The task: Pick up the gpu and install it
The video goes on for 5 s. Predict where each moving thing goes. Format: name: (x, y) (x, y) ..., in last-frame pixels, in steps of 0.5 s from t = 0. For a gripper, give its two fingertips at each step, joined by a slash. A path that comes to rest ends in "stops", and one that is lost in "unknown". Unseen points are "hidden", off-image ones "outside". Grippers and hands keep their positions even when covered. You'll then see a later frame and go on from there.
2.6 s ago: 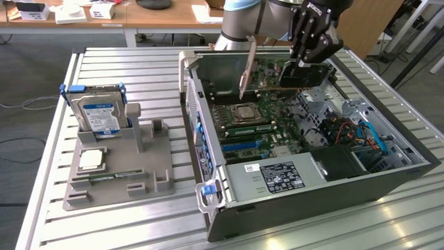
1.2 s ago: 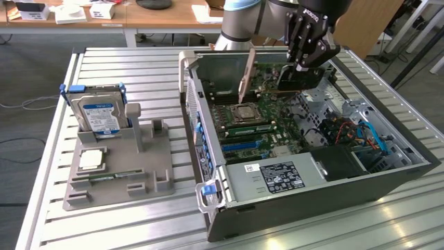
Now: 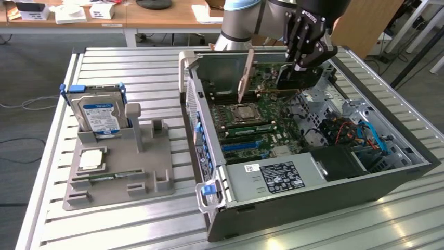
graphics card: (282, 76) (280, 79) (279, 82) (277, 85) (275, 89) (273, 92) (271, 96) (269, 99) (267, 102) (266, 105) (264, 108)
gripper: (287, 72)/(291, 78) (286, 75)/(290, 80) (284, 78)/(288, 84) (282, 82)/(286, 87) (280, 85)/(283, 91) (277, 88)/(281, 94) (275, 92)/(278, 98) (273, 95)/(276, 101) (272, 97)/(275, 103) (271, 100)/(274, 106) (269, 103)/(272, 109)

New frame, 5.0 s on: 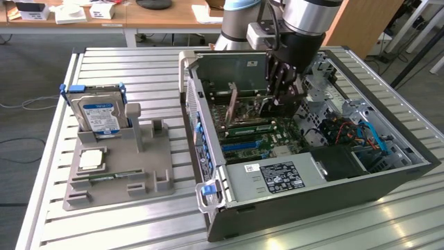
graphics card: (264, 108) (263, 111) (261, 113) (260, 115) (260, 115) (258, 116) (257, 116) (256, 117) (255, 119) stops
gripper: (269, 103)/(272, 109) (268, 107)/(271, 112) (266, 109)/(269, 115) (265, 112)/(268, 118) (265, 112)/(268, 118) (263, 113)/(266, 119) (261, 114)/(264, 120) (261, 114)/(263, 120) stops

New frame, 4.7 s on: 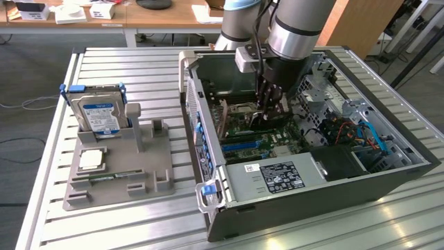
graphics card: (254, 120) (253, 121) (253, 122) (252, 123) (252, 124) (251, 125) (250, 126) (250, 127) stops
gripper: (260, 117)/(262, 123) (258, 117)/(261, 123) (258, 118)/(260, 124) (257, 120)/(259, 126) (257, 120)/(259, 126) (256, 121)/(259, 127) (256, 122)/(259, 128) (255, 123)/(257, 128) stops

